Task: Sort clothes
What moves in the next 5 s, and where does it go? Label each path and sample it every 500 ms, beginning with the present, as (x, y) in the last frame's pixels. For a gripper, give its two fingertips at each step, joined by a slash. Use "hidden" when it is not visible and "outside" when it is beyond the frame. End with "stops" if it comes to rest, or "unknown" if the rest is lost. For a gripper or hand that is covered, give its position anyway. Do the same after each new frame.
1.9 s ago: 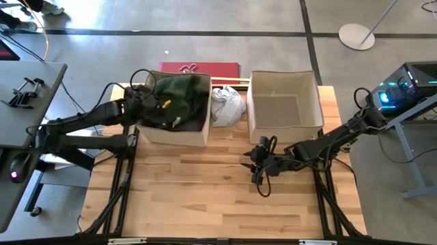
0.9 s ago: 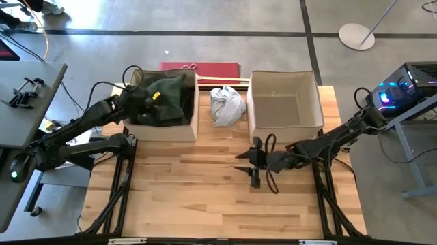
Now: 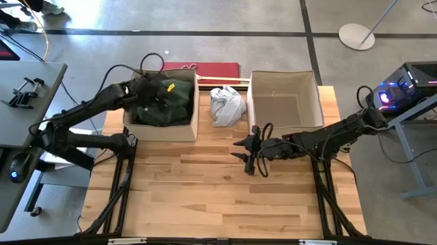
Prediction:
dark green garment: (165, 103) (164, 103) (164, 105) (165, 105) (167, 104) (168, 104) (169, 107) (170, 112) (173, 120) stops
light gray garment: (227, 106) (227, 106) (227, 106) (227, 106) (227, 106) (228, 107) (228, 118) (228, 134) (229, 148) (236, 148) (242, 138)
beige fabric bin: (163, 105) (163, 105) (163, 105) (163, 105) (163, 105) (163, 105) (164, 108) (166, 111) (171, 118) stops
robot's left gripper: (154, 89)/(164, 97) (162, 90)/(164, 92) (167, 107)/(168, 107) (167, 89)/(172, 94) (166, 97)/(173, 104) (168, 101)/(174, 107) (169, 101)/(175, 108) (167, 102)/(174, 108) (167, 102)/(173, 109) (166, 100)/(172, 107) (163, 100)/(170, 107)
robot's right gripper: (231, 153)/(233, 145) (235, 154)/(236, 146) (233, 157)/(235, 149) (220, 139)/(221, 130) (215, 116)/(216, 102) (223, 120)/(225, 109) (225, 122)/(226, 118) (226, 142)/(226, 141) (226, 160)/(226, 158) (229, 146)/(229, 144) (241, 134)/(241, 132)

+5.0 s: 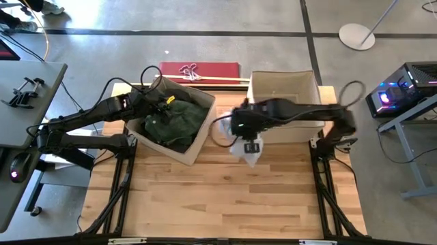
dark green garment: (175, 121) (175, 121) (175, 121) (174, 122) (173, 122) (169, 107) (170, 105) stops
light gray garment: (242, 138) (284, 82) (292, 103) (280, 109) (277, 111) stops
beige fabric bin: (172, 119) (172, 119) (172, 119) (172, 119) (172, 119) (166, 108) stops
robot's left gripper: (163, 100)/(170, 107) (169, 102)/(175, 109) (175, 102)/(180, 110) (178, 104)/(184, 112) (183, 112)/(189, 119) (176, 94)/(182, 99) (176, 91)/(181, 97) (182, 138)/(180, 149) (171, 127)/(171, 134) (163, 109)/(163, 110) (175, 141)/(175, 141)
robot's right gripper: (241, 134)/(241, 132) (277, 85)/(279, 83) (292, 96)/(293, 95) (278, 100)/(279, 99) (272, 118)/(274, 116) (273, 109)/(279, 104) (277, 112)/(282, 105) (284, 143)/(285, 133) (281, 158)/(278, 148) (278, 157)/(276, 148) (280, 155)/(277, 146)

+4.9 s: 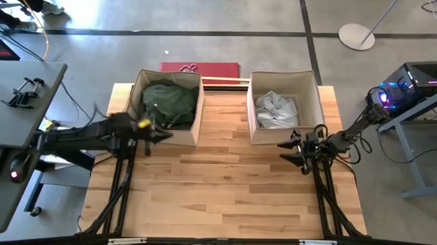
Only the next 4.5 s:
robot's left gripper: (173, 134)/(173, 134) (178, 123)/(178, 123) (176, 150)/(176, 150) (175, 161)/(175, 161) (179, 150)/(179, 150) (175, 144)/(175, 144) (176, 144)/(176, 144) (170, 140)/(170, 140) stops
robot's right gripper: (280, 155)/(277, 146) (279, 154)/(277, 145) (277, 160)/(275, 152) (277, 163)/(277, 162) (277, 157)/(277, 157) (276, 152)/(276, 152) (276, 143)/(276, 143) (281, 136)/(281, 136) (282, 122)/(282, 122) (279, 128)/(279, 128)

